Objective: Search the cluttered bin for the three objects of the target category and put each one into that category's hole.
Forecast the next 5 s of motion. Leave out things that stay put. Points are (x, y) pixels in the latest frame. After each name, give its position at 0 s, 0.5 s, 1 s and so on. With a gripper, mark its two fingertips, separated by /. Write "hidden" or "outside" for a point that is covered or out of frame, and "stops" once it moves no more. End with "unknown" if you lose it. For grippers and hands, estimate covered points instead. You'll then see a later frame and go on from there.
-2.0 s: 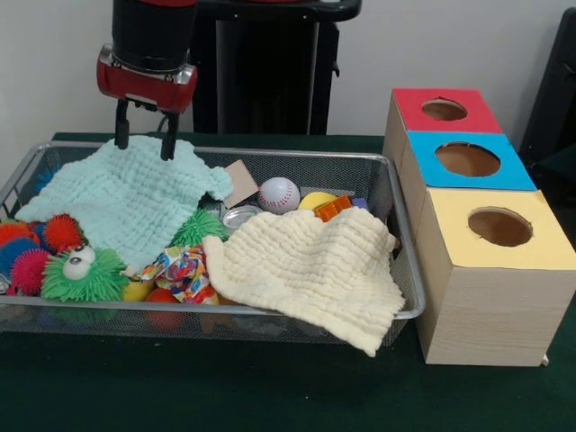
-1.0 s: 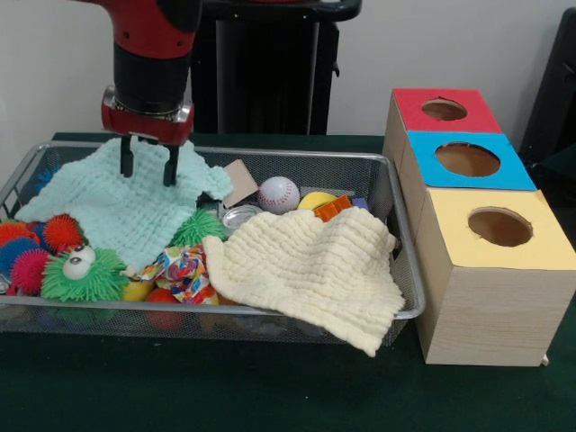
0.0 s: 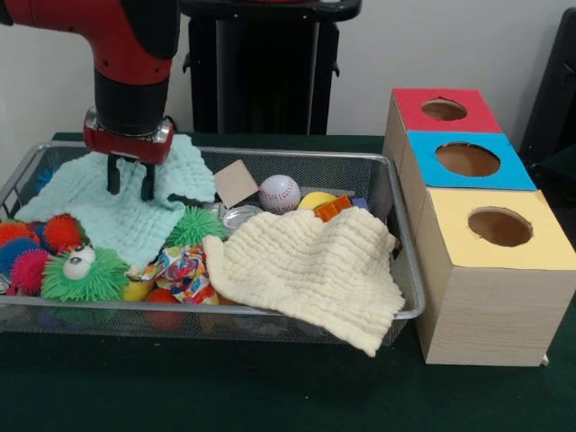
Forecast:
mint green cloth: (121, 198) (121, 197) (129, 197) (175, 197) (257, 188) (328, 187) (352, 191) (358, 198) (357, 198) stops
gripper: (140, 198)/(113, 194) (131, 198)/(131, 198) (134, 197)/(134, 197) (176, 169)/(176, 169) (256, 140)/(256, 140) (319, 136)/(319, 136) (367, 132)/(367, 132) (409, 158)/(397, 160) (419, 165)/(387, 170) (395, 156)/(363, 159) (322, 124)/(290, 124)

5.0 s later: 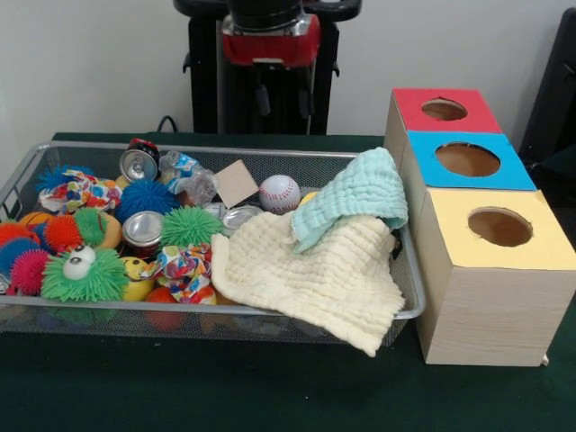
crushed clear plastic bottle: (189, 176) (189, 176) (186, 178) (151, 180) (128, 198) (110, 200) (112, 209) (114, 200) stops
crushed black soda can: (140, 161) (140, 161) (138, 160) (102, 162) (100, 163) hidden hidden (101, 163) stops
crumpled multicolored paper: (80, 193) (80, 193) (80, 193) (75, 193) (62, 191) (52, 191) stops
gripper: (297, 114)/(266, 113) (254, 127)/(223, 125) (207, 160)/(178, 158) (161, 169)/(131, 165) (134, 189)/(103, 185) (111, 223)/(77, 218) (86, 241)/(52, 236) (107, 195)/(75, 190) (129, 149)/(96, 143) (136, 152)/(102, 147) (166, 192)/(133, 190)

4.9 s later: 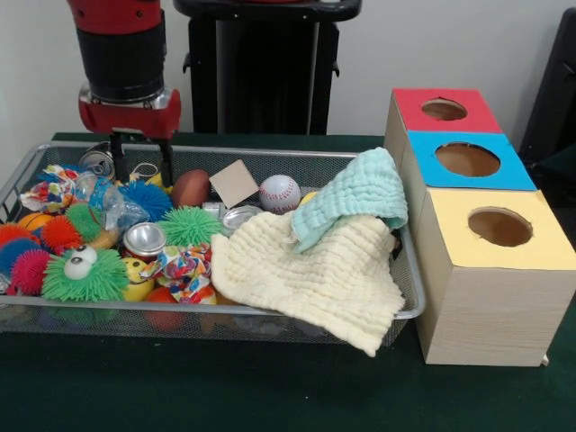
yellow plush duck: (126, 185) (126, 185) (126, 185) (126, 185) (126, 185) (126, 185) (126, 185) (124, 187) (123, 190) (125, 189) (137, 162)
crushed black soda can: (103, 162) (103, 162) (103, 162) (103, 162) (99, 165) (94, 169) (91, 171) (92, 175) (92, 172) (94, 172) (104, 181)
gripper: (157, 184)/(124, 181) (190, 202)/(158, 201) (195, 189)/(164, 188) (185, 167)/(155, 164) (160, 159)/(131, 155) (143, 162)/(115, 158) (141, 174)/(113, 169) (139, 187)/(111, 183) (122, 200)/(122, 200) (123, 197)/(123, 197) (149, 149)/(149, 149)

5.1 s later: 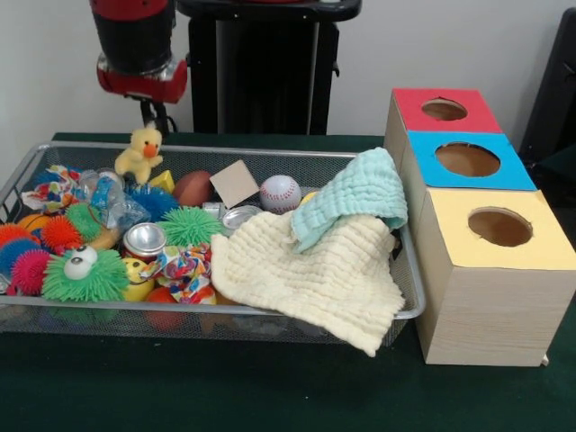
yellow plush duck: (140, 156) (170, 118) (229, 106) (342, 97) (400, 72) (423, 54) (446, 71) (442, 95) (420, 81) (416, 77) (420, 64)
gripper: (155, 134)/(155, 134) (183, 101)/(183, 101) (245, 87)/(245, 87) (346, 81)/(346, 81) (412, 50)/(412, 50) (443, 29)/(443, 29) (457, 54)/(457, 54) (437, 85)/(437, 85) (420, 90)/(420, 90) (417, 89)/(417, 89) (422, 43)/(422, 43)

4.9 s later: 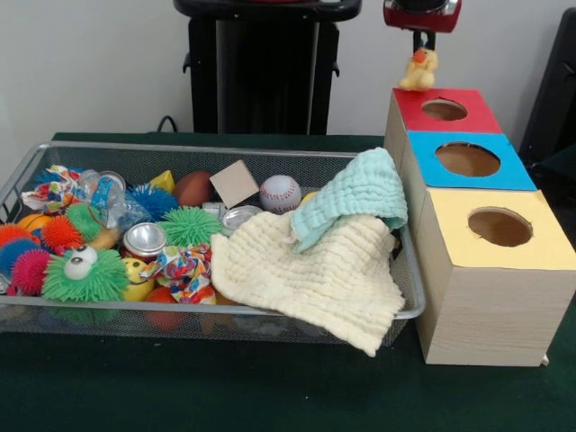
yellow plush duck: (419, 70) (423, 40) (432, 49) (425, 83) (421, 106) (439, 106) (457, 92) (474, 77) (464, 78) (457, 81) (454, 84)
gripper: (420, 58)/(420, 58) (431, 15)/(431, 15) (447, 19)/(447, 19) (435, 64)/(435, 64) (435, 93)/(435, 93) (462, 88)/(462, 88) (476, 70)/(476, 70) (485, 57)/(485, 57) (474, 57)/(474, 57) (455, 67)/(455, 67) (448, 80)/(448, 80)

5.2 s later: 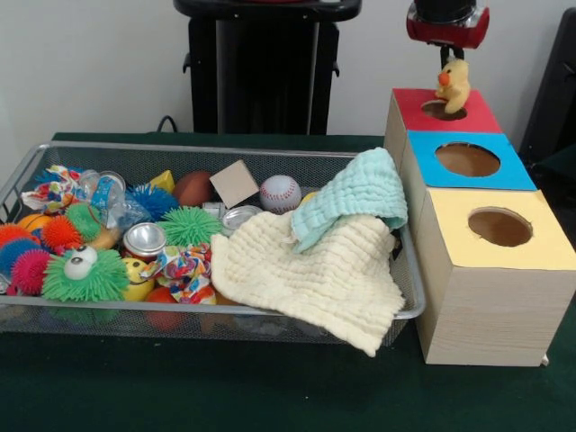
yellow plush duck: (454, 85) (454, 79) (455, 77) (455, 78) (453, 82) (450, 88) (446, 96) (446, 100) hidden hidden hidden
gripper: (449, 77)/(449, 77) (458, 65)/(458, 65) (461, 62)/(461, 62) (461, 62)/(461, 62) (459, 66)/(459, 66) (456, 73)/(456, 73) (451, 82)/(451, 82) (444, 96)/(438, 95) (453, 100)/(427, 96) (455, 96)/(428, 93) (454, 69)/(426, 66)

